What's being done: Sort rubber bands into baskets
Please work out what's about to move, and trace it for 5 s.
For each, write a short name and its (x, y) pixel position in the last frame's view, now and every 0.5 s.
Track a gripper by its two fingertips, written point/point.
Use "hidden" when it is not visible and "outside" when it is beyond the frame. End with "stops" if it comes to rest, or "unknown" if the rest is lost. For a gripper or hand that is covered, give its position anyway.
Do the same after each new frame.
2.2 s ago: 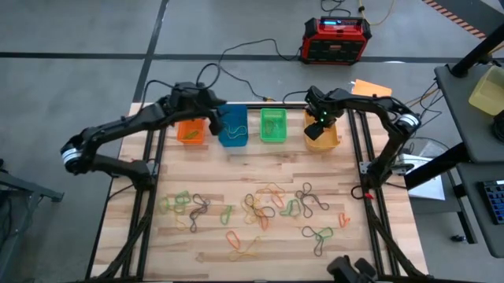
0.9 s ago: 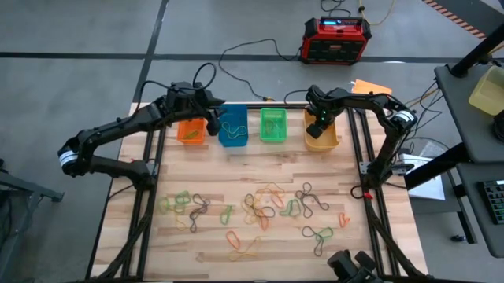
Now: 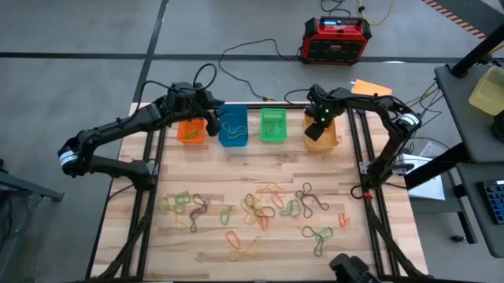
robot's left gripper: (225, 104)/(228, 110) (225, 104)/(228, 110) (225, 104)/(228, 110) (225, 104)/(228, 110) (225, 104)/(228, 110) (225, 104)/(228, 110) (225, 104)/(228, 110) (226, 103)/(229, 110) (229, 106)/(232, 112) (230, 109)/(233, 115) (235, 124)/(237, 131)
robot's right gripper: (314, 133)/(317, 130) (315, 133)/(316, 130) (316, 124)/(316, 124) (318, 126)/(320, 123) (319, 128)/(320, 123) (319, 129)/(320, 127) (321, 123)/(321, 123) (300, 115)/(300, 115) (274, 113)/(274, 113) (277, 119)/(280, 115) (302, 166)/(304, 161)

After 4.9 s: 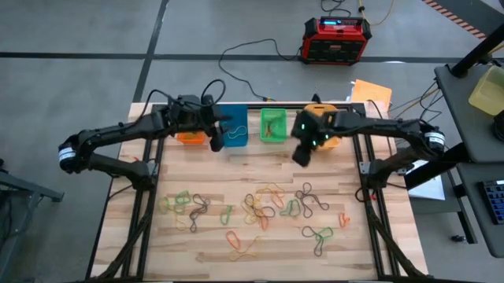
robot's left gripper: (234, 120)/(236, 127) (236, 135)/(237, 143) (230, 135)/(232, 142) (230, 134)/(231, 141) (229, 131)/(231, 139) (226, 124)/(227, 132) (220, 113)/(222, 120) (220, 113)/(222, 120) (218, 111)/(221, 118) (220, 126)/(222, 132) (223, 153)/(224, 159)
robot's right gripper: (296, 156)/(298, 151) (319, 189)/(321, 184) (314, 195)/(316, 190) (312, 200)/(314, 195) (314, 198)/(314, 198) (294, 173)/(294, 173) (293, 124)/(293, 124) (314, 111)/(314, 111) (317, 115)/(319, 114) (291, 121)/(294, 116) (279, 132)/(280, 127)

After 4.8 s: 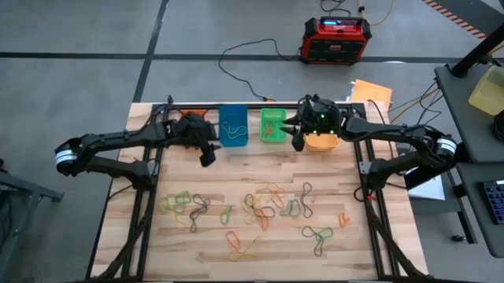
black rubber band: (259, 207) (259, 207) (259, 207) (259, 207) (259, 207) (259, 206) (252, 200) (243, 195) (237, 197) (235, 199) (233, 200)
yellow rubber band: (251, 204) (251, 204) (251, 204) (251, 204) (251, 204) (250, 203) (242, 199) (235, 197) (232, 198) (229, 198) (227, 198)
robot's left gripper: (219, 142)/(221, 148) (235, 164)/(235, 171) (245, 182)/(245, 188) (246, 195)/(245, 201) (245, 195)/(245, 199) (241, 196)/(241, 196) (240, 191)/(240, 191) (234, 186)/(234, 186) (231, 190)/(231, 191) (221, 188)/(221, 192) (213, 193)/(213, 196)
robot's right gripper: (280, 128)/(282, 124) (279, 132)/(280, 128) (279, 134)/(280, 130) (281, 136)/(282, 133) (281, 136)/(282, 133) (281, 137)/(282, 133) (282, 139)/(283, 135) stops

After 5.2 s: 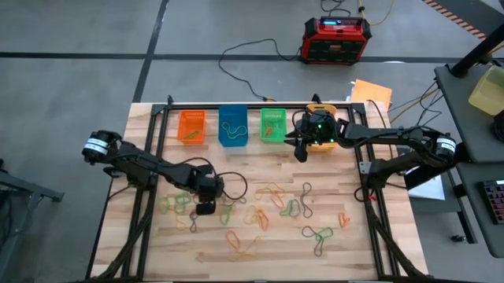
black rubber band: (233, 200) (232, 200) (232, 199) (232, 198) (226, 179) (225, 145) (228, 119) (252, 118) (260, 121) (266, 124) (264, 126)
robot's left gripper: (213, 192)/(213, 196) (217, 193)/(217, 198) (216, 195)/(216, 196) (216, 195)/(216, 195) (224, 171)/(224, 171) (219, 131)/(219, 131) (223, 108)/(223, 108) (242, 105)/(242, 105) (262, 113)/(262, 113) (266, 120)/(266, 120) (262, 118)/(262, 123)
robot's right gripper: (284, 141)/(285, 137) (284, 141)/(285, 137) (284, 141)/(285, 137) (284, 141)/(285, 137) (283, 140)/(284, 136) (281, 137)/(282, 133) (285, 121)/(286, 117) (279, 114)/(281, 107) (269, 127)/(270, 115) (258, 124)/(259, 116) (261, 121)/(261, 121)

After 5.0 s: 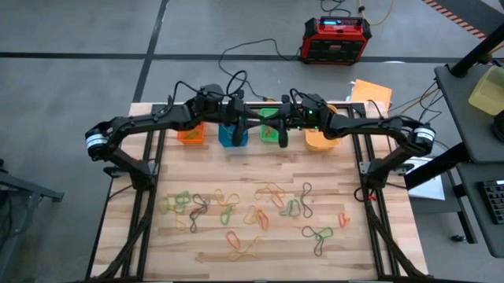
black rubber band: (264, 126) (294, 125) (319, 124) (320, 127) (319, 127) hidden hidden hidden hidden hidden hidden
yellow rubber band: (270, 190) (270, 190) (270, 190) (270, 190) (270, 190) (270, 190) (270, 190) (270, 190) (267, 188) (262, 185) (245, 145)
robot's left gripper: (262, 118)/(262, 123) (252, 117)/(253, 127) (251, 124)/(252, 133) (246, 132)/(247, 141) (249, 146)/(249, 156) (255, 164)/(257, 174) (262, 179)/(264, 189) (264, 185)/(265, 194) (265, 190)/(265, 190) (259, 178)/(259, 178) (242, 139)/(242, 139)
robot's right gripper: (261, 121)/(261, 121) (306, 106)/(306, 106) (316, 110)/(316, 110) (316, 112)/(322, 109) (307, 116)/(315, 112) (298, 127)/(304, 121) (295, 137)/(300, 130) stops

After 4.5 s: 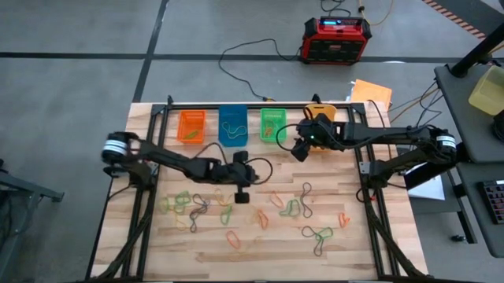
yellow rubber band: (262, 185) (245, 145) (232, 114) (235, 120) (235, 124) stops
orange rubber band: (276, 200) (276, 200) (276, 200) (276, 200) (276, 200) (276, 200) (276, 200) (276, 200) (276, 200) (276, 194) (272, 176)
robot's left gripper: (259, 178)/(259, 178) (242, 139)/(242, 139) (229, 113)/(229, 113) (234, 112)/(234, 112) (232, 115)/(234, 119) (241, 138)/(242, 142) (238, 156)/(238, 161) (234, 160)/(234, 165) (236, 159)/(236, 164) stops
robot's right gripper: (295, 139)/(300, 131) (294, 140)/(299, 132) (292, 139)/(298, 131) (292, 139)/(298, 131) (293, 140)/(298, 132) (289, 158)/(292, 149) (284, 188)/(284, 178) (276, 198)/(276, 188) (273, 196)/(272, 191) (271, 193)/(271, 192) (269, 155)/(269, 155)

